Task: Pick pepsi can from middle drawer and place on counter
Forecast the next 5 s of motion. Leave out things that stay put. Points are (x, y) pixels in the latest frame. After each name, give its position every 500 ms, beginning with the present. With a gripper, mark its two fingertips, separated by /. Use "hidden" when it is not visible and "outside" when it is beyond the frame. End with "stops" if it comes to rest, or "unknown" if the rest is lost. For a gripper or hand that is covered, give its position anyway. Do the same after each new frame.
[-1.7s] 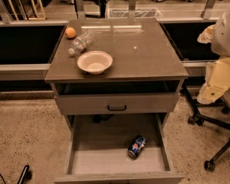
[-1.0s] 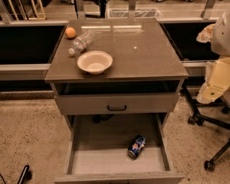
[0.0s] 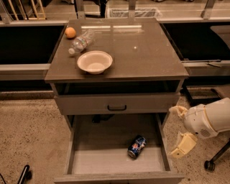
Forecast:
robot gripper: (170, 110)/(171, 155) (160, 117)/(162, 160) (151, 124)/(153, 165) (150, 124)/(151, 163) (149, 123)/(149, 161) (148, 123)/(144, 158) (147, 126)/(139, 158) (145, 128)/(134, 159) (144, 129)/(132, 158) (144, 130)/(131, 157) (142, 133)/(130, 153)

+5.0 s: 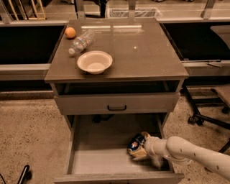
blue Pepsi can: (136, 145) (136, 144) (140, 135) (145, 125) (148, 125) (152, 116) (155, 89) (155, 69) (149, 64) (143, 59) (139, 57)
robot gripper: (142, 133)/(130, 153) (141, 133)/(131, 153) (145, 122)/(135, 145) (148, 111)/(142, 138) (149, 107)/(151, 142) (153, 97)/(157, 134) (157, 70)/(156, 104) (158, 51)/(154, 82) (154, 49)/(146, 75) (149, 47)/(139, 67) (150, 46)/(138, 66)

